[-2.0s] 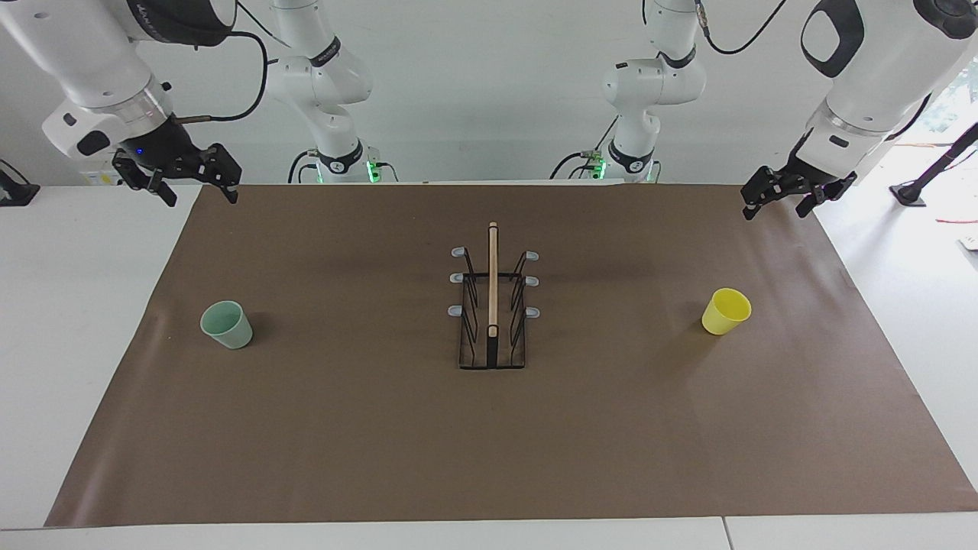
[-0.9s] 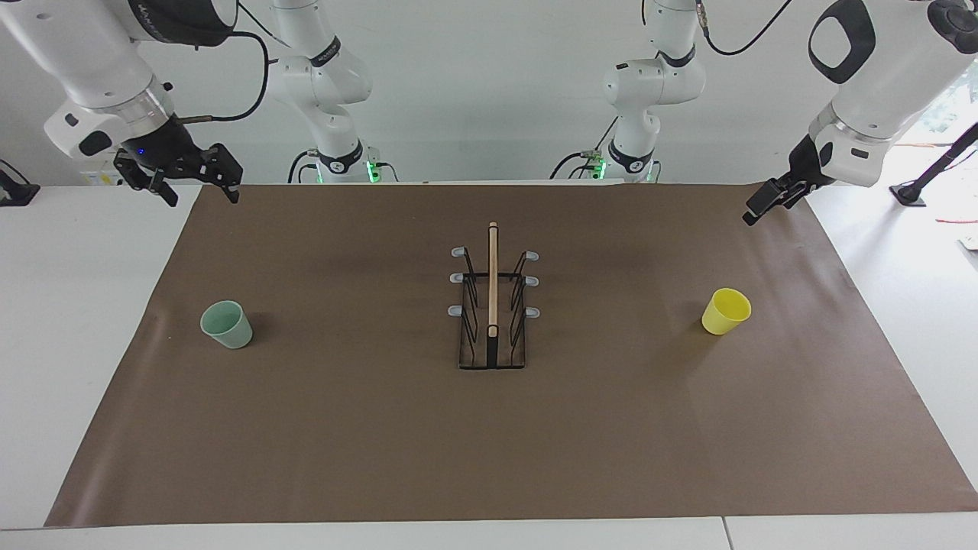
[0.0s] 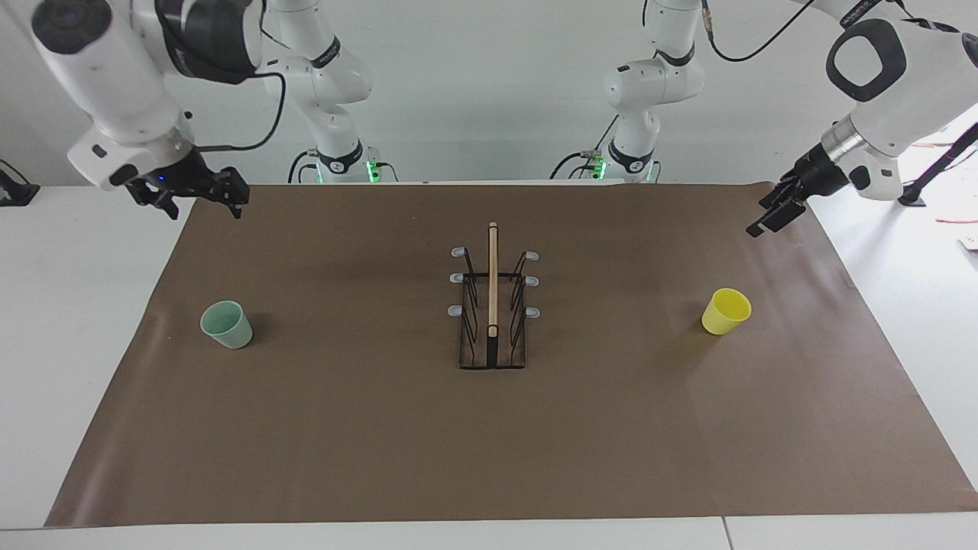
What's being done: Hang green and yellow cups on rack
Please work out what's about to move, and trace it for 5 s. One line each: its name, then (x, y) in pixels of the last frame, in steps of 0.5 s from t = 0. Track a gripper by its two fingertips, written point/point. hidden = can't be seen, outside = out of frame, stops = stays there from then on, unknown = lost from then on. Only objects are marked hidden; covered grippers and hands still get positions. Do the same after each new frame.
yellow cup: (726, 310) (726, 310) (726, 310) (726, 310) (726, 310) (720, 310) (714, 310) (739, 307) (706, 295) (642, 277) (590, 258)
robot's left gripper: (755, 231)/(765, 205) (761, 270)/(750, 235) (778, 307)/(756, 271) (763, 322)/(737, 289) (745, 321)/(717, 291) (728, 332)/(697, 302) (716, 336)/(692, 313) (743, 338)/(719, 318) (733, 331)/(715, 307) (649, 305)/(647, 281) (604, 278)/(609, 257)
robot's right gripper: (177, 214)/(235, 214) (217, 276)/(271, 268) (243, 299)/(278, 269) (246, 311)/(269, 275) (268, 338)/(276, 299) (262, 348)/(266, 308) (249, 352)/(253, 313) (240, 354)/(245, 316) (230, 356)/(235, 318) (226, 349)/(233, 312) (214, 346)/(224, 309)

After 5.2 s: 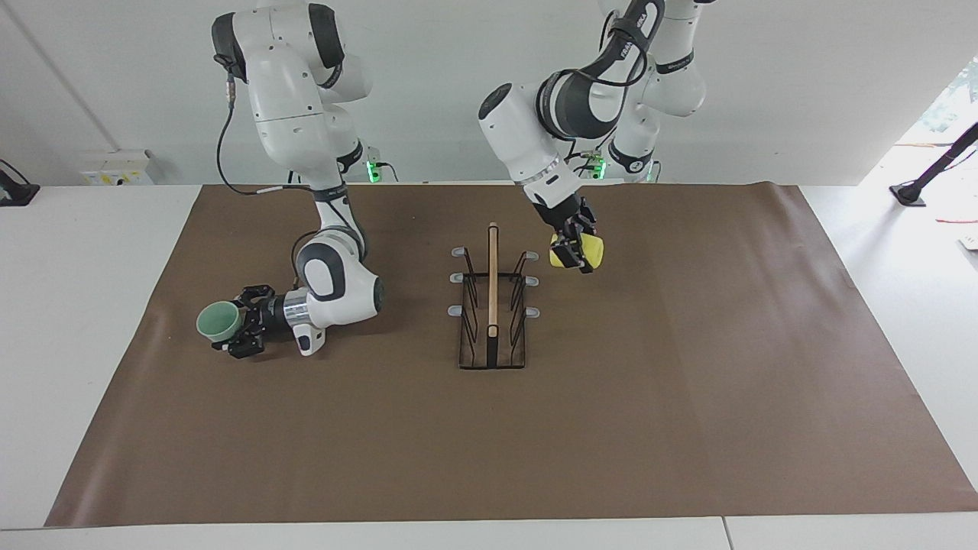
green cup: (223, 322) (214, 317) (199, 300) (209, 283) (250, 264) (315, 206) (355, 202) (397, 209) (443, 224) (451, 233) (452, 242)
yellow cup: (576, 252) (553, 250) (536, 253) (527, 270) stops
robot's left gripper: (591, 273)/(598, 252) (568, 271)/(577, 251) (548, 270)/(558, 252) (546, 265)/(559, 238) (606, 272)/(634, 244) (669, 277)/(708, 260) (719, 257)/(759, 246) (751, 221)/(796, 216) (751, 209)/(797, 206) stops
robot's right gripper: (213, 346)/(223, 309) (202, 338)/(212, 312) (180, 320)/(202, 298) (186, 296)/(219, 279) (234, 277)/(267, 259) (306, 224)/(334, 198) (363, 227)/(381, 194) (408, 235)/(422, 199) (460, 245)/(474, 215) (458, 257)/(473, 228) (460, 264)/(475, 235)

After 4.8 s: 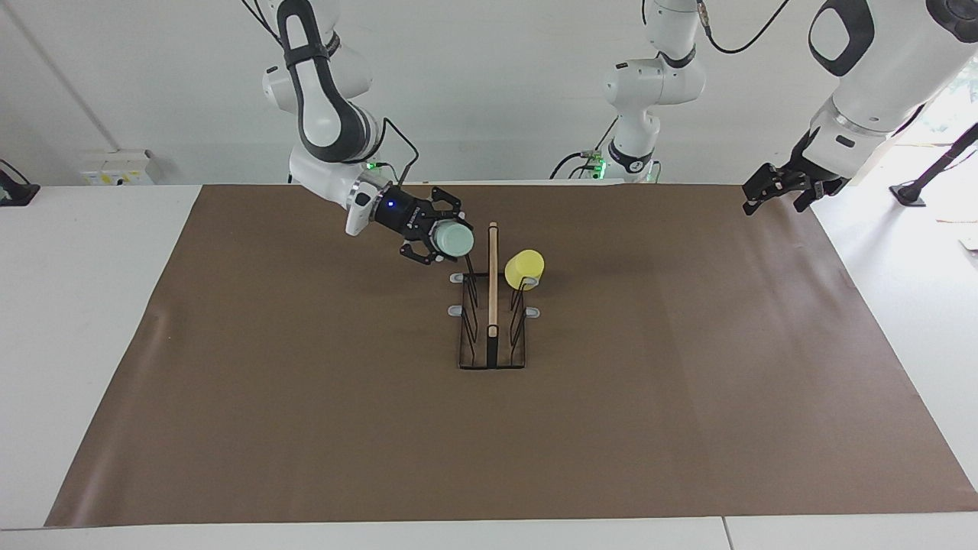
green cup: (451, 238) (456, 247) (461, 256) (464, 262) stops
robot's right gripper: (458, 260)/(473, 231) (458, 268)/(474, 239) (463, 272)/(479, 245) (470, 282)/(483, 255) (469, 282)/(483, 256) (470, 282)/(482, 257) (461, 286)/(480, 250) (441, 284)/(460, 247) (406, 285)/(423, 246) (343, 279)/(359, 236) (283, 282)/(305, 239)

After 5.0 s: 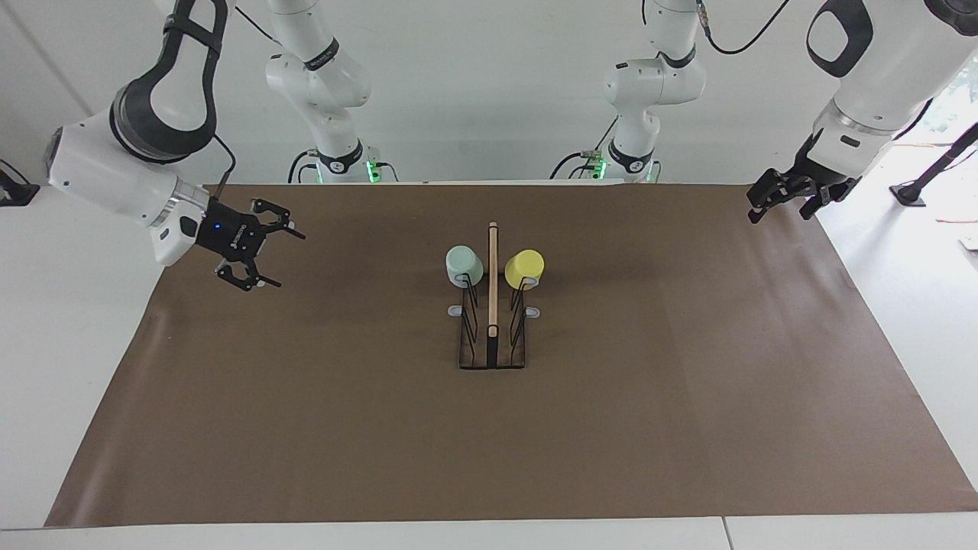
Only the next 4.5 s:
robot's right gripper: (281, 282)/(303, 239) (237, 264)/(276, 227) (203, 211)/(257, 193) (224, 188)/(276, 179) (204, 205)/(259, 199) (197, 204)/(252, 200) (187, 205)/(242, 203) (181, 203)/(236, 201) stops

